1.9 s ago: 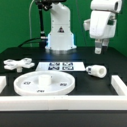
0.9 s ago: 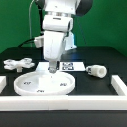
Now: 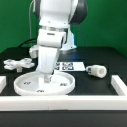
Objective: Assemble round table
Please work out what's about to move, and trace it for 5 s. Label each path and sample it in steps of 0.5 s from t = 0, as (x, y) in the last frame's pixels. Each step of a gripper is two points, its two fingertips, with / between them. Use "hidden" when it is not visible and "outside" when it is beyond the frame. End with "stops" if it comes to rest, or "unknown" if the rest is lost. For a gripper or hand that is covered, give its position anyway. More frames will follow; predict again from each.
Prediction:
white round tabletop: (44, 84) (44, 84) (44, 84) (44, 84) (59, 85) (73, 86) (82, 87) (83, 87) stops
gripper: (48, 81)/(50, 74) (43, 83)/(46, 76) (45, 83)/(47, 78) (45, 83)/(47, 78) (59, 84)/(59, 79) (75, 86)/(74, 81) (85, 87)/(82, 82) (86, 88)/(82, 82) (84, 78)/(81, 72) (85, 64)/(88, 61) (83, 64)/(91, 61)

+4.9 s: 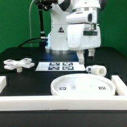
white cylindrical table leg: (96, 71) (96, 71) (96, 71) (96, 71) (96, 71) (96, 71) (97, 71) (98, 71) (97, 67) (94, 54) (93, 54)
gripper: (84, 64)/(89, 62) (90, 63)/(105, 60) (90, 63)/(104, 60) (90, 61)/(105, 60) (89, 63)/(104, 61) (92, 70)/(106, 67) (93, 73)/(107, 71) (95, 73)/(104, 71) (95, 68)/(104, 66) (91, 54)/(100, 52) (90, 55)/(100, 52)

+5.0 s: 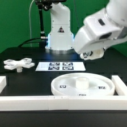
white cylindrical table leg: (93, 54) (92, 53) (91, 52) (87, 55) (84, 60) (86, 61) (86, 64) (86, 66) (86, 67) (86, 68) (85, 68)
gripper: (90, 55)/(100, 52) (89, 53)/(99, 51) (87, 51)/(98, 49) (84, 52)/(96, 51) (78, 54)/(90, 54) (81, 55)/(92, 54) (81, 58)/(93, 58) (80, 60)/(91, 60) (81, 62)/(92, 62) (78, 62)/(95, 62) (74, 58)/(93, 58)

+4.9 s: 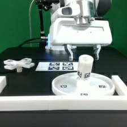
gripper: (75, 60)/(93, 60) (74, 51)/(93, 50) (75, 54)/(94, 52) (77, 57)/(96, 53) (78, 60)/(98, 55) (77, 64)/(95, 58) (77, 66)/(92, 60) (79, 65)/(91, 61) (77, 62)/(90, 61) (77, 60)/(90, 62) (78, 59)/(89, 62)

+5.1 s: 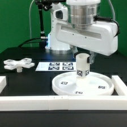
gripper: (78, 59)/(89, 62) (81, 58)/(86, 62) (88, 59)/(86, 63) (91, 56)/(91, 63) (87, 57)/(96, 63) (78, 59)/(94, 62) (74, 62)/(94, 61) (75, 63)/(96, 60) (77, 64)/(93, 59) (78, 65)/(88, 60) (84, 66)/(84, 60)

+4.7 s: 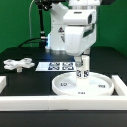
gripper: (80, 66)/(85, 60) (87, 67)/(83, 61) (86, 67)/(81, 62) (85, 66)/(81, 62) (81, 66)/(86, 62) (80, 65)/(89, 63) (77, 64)/(89, 64) (78, 64)/(90, 65) (79, 63)/(90, 66) (82, 63)/(87, 66) (83, 62)/(86, 67)

